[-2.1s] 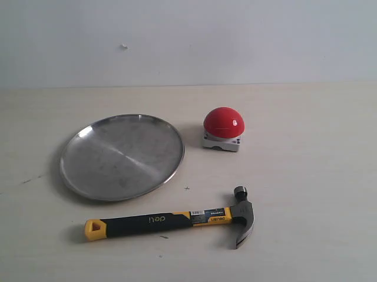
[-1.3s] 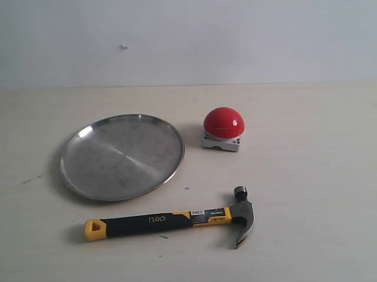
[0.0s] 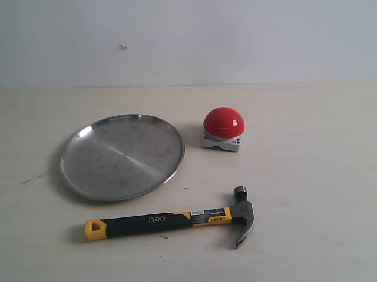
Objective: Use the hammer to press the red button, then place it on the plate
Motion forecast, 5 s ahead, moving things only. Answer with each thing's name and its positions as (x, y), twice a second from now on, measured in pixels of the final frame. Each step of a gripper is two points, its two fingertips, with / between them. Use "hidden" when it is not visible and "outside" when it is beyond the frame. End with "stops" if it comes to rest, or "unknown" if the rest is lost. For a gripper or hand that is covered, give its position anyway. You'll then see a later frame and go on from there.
black and yellow claw hammer: (173, 221) (173, 221) (173, 221) (173, 221) (173, 221) (173, 221) (173, 221) (174, 222) (176, 208) (197, 161) (235, 115)
robot's left gripper: outside outside (36, 149)/(37, 149) (143, 183)/(144, 185) (197, 183)/(211, 217) (211, 199)/(220, 233) (210, 208)/(217, 242) (211, 218)/(214, 234) (212, 212)/(215, 229) (232, 156)/(237, 173) (262, 86)/(276, 102)

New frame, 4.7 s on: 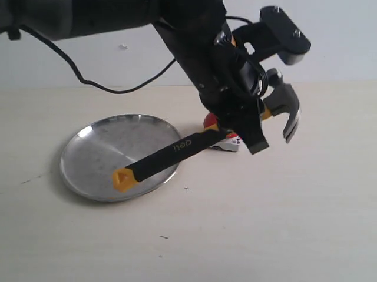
black and yellow claw hammer: (211, 136) (251, 101) (222, 96) (212, 94) (213, 93) (215, 92) (216, 92) (216, 92) (216, 92) (216, 94) (220, 100)
robot's left gripper: (246, 120)/(254, 137) (270, 77)/(286, 91) (226, 64)/(247, 72) (209, 56)/(230, 56) (209, 55)/(230, 57) (210, 56)/(231, 57) (210, 56)/(231, 58) (210, 56)/(231, 58) (210, 56)/(231, 58) (210, 60)/(231, 61) (210, 60)/(231, 62)
robot's right gripper: outside outside outside outside outside outside outside (250, 165)/(269, 146) (215, 141)/(236, 118) (192, 146)/(215, 129) (195, 139)/(205, 131)

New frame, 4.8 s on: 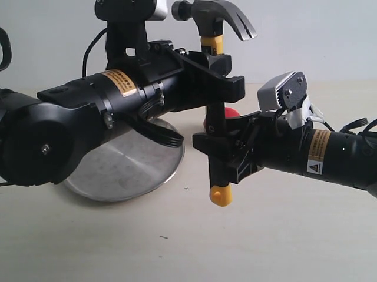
black and yellow claw hammer: (216, 96) (225, 106) (234, 116) (256, 111) (269, 106) (273, 106) (279, 116) (293, 103) (324, 32) (298, 50) (257, 90)
robot's left gripper: (210, 61)/(231, 62) (210, 61)/(231, 63) (198, 67)/(246, 84) (182, 81)/(182, 82) (11, 55)/(11, 56) outside outside outside stops
robot's right gripper: (193, 141)/(212, 127) (195, 140)/(205, 132) (207, 135)/(217, 131) (244, 121)/(257, 119) (252, 116)/(265, 115) (252, 116)/(265, 115) (270, 121)/(284, 120) (259, 147)/(272, 144) (292, 37)/(309, 36) (256, 121)/(269, 120) (240, 99)/(253, 101)

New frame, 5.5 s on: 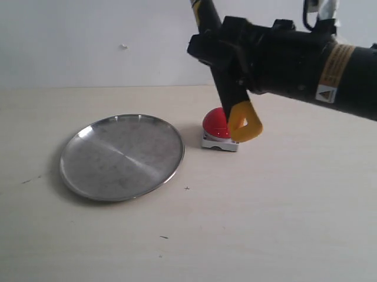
black and yellow claw hammer: (216, 41) (143, 91) (120, 133) (121, 149) (119, 146) (123, 149) (126, 154) (127, 156) (127, 158) (127, 160) (132, 156)
robot's right gripper: (188, 42)/(199, 50) (125, 97)/(138, 103) (106, 145)/(116, 151) (106, 149)/(115, 156) (102, 145)/(112, 152) (110, 151)/(120, 159) (112, 152)/(122, 160) (112, 153)/(122, 161) (109, 155)/(124, 164) (111, 160)/(130, 168) (116, 150)/(137, 155)

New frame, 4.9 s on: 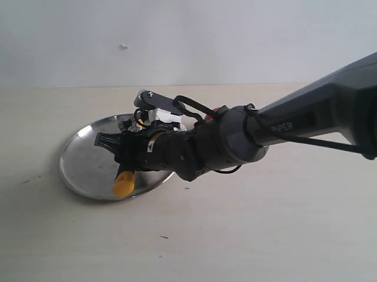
black and yellow claw hammer: (132, 155) (131, 162) (130, 167) stops
robot's right gripper: (116, 150)/(137, 155) (118, 156)/(139, 161) (111, 152)/(143, 159) (126, 91)/(140, 91) (215, 122)/(215, 122) (318, 229)/(318, 229) outside outside outside outside outside

